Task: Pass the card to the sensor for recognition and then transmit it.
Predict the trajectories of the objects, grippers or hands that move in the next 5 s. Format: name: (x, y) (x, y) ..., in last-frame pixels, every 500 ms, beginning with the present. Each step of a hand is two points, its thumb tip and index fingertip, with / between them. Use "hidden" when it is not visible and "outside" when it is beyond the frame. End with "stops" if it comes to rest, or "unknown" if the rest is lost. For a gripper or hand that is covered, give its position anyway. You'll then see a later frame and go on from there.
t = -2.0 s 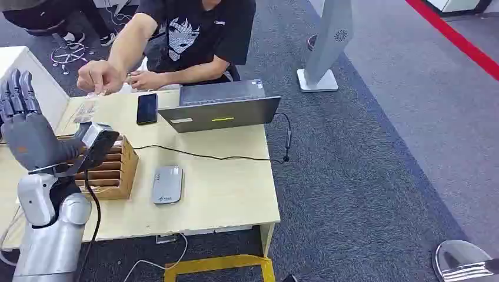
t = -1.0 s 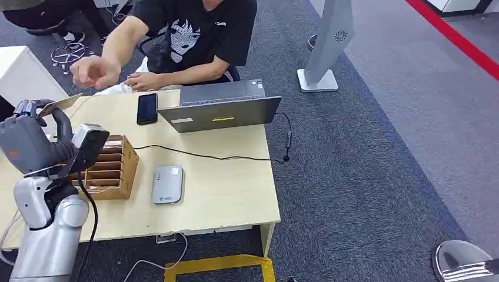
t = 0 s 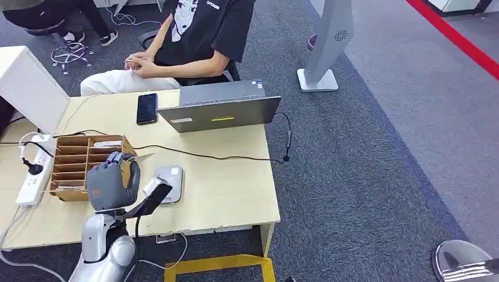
beige printed card: (135, 160) (152, 177) (154, 187) (157, 188) (119, 164) (51, 114) (30, 88) (90, 87) (110, 101) (112, 106) (112, 107)
robot hand: (133, 164)/(132, 157) (147, 181)/(146, 174) (152, 191)/(150, 183) (157, 192)/(154, 185) (115, 170)/(114, 163) (50, 121)/(51, 114) (29, 96)/(28, 86) (52, 103)/(12, 59) (108, 133)/(81, 78) (131, 199)/(127, 146) (106, 229)/(104, 177)
human hand on the left: (133, 61)/(126, 66) (126, 70)/(123, 78) (131, 76)/(128, 86) (131, 78)/(126, 87) (126, 55)/(122, 60) (68, 87)/(50, 77) (45, 88)/(30, 80) (91, 80)/(86, 83) (117, 83)/(109, 89) (124, 83)/(118, 91) (127, 83)/(121, 91)
human hand on the right: (133, 58)/(127, 64) (128, 71)/(123, 76) (133, 79)/(129, 85) (132, 81)/(127, 86) (129, 75)/(127, 81) (129, 76)/(125, 82) (127, 75)/(124, 82) (126, 76)/(123, 83) (129, 81)/(124, 88) stops

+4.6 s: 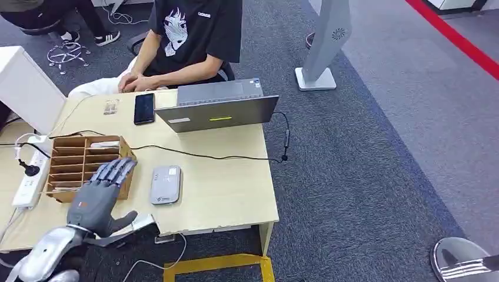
robot hand: (134, 213)/(133, 161) (99, 232)/(96, 181) (69, 247)/(63, 196) (61, 245)/(53, 197) (68, 243)/(61, 197) (59, 219)/(48, 171) (67, 200)/(51, 154) (81, 194)/(63, 151) (81, 189)/(61, 145) (79, 180)/(52, 135) (85, 185)/(53, 138)

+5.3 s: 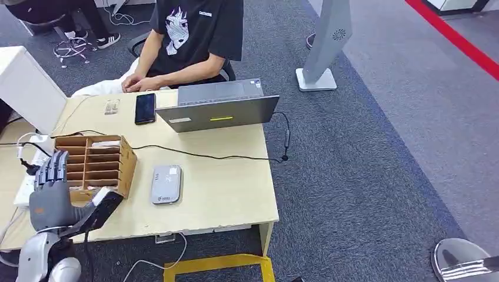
gold card: (98, 189) (98, 189) (98, 189) (98, 189) (98, 189) (98, 189) (98, 189) (97, 188) (91, 186) (59, 158) (13, 112)
robot hand: (94, 203)/(66, 153) (65, 215)/(42, 171) (62, 213)/(40, 168) (75, 207)/(50, 164) (87, 202)/(60, 160) (96, 200)/(70, 160) (99, 197)/(79, 165) (93, 194)/(83, 175) (83, 190)/(80, 180) (46, 163)/(44, 153) (1, 121)/(0, 111)
human hand on the left: (129, 83)/(123, 91) (129, 83)/(123, 91) (129, 83)/(123, 91) (129, 83)/(123, 91) (129, 83)/(123, 91) (129, 83)/(123, 91) (129, 83)/(123, 91) (129, 83)/(123, 91) (129, 83)/(123, 91) (129, 84)/(123, 91) (115, 69)/(109, 78)

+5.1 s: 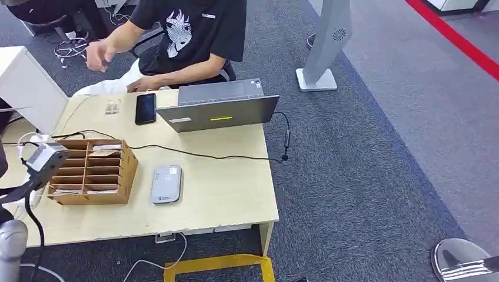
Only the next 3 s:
gold card: (9, 109) hidden (17, 82) (90, 33) (99, 47) (108, 62) (114, 71)
robot hand: (0, 118)/(0, 108) outside (2, 90)/(0, 80) (26, 93)/(0, 69) outside outside outside
human hand on the left: (108, 62)/(103, 71) (12, 98)/(2, 117) (8, 78)/(5, 86) (98, 42)/(86, 37) (103, 50)/(93, 48) (108, 58)/(100, 60) (111, 63)/(104, 67)
human hand on the right: (131, 84)/(127, 90) (129, 81)/(127, 90) (128, 81)/(126, 89) (127, 79)/(125, 88) (122, 75)/(119, 83) (117, 70)/(113, 78) (114, 68)/(110, 76)

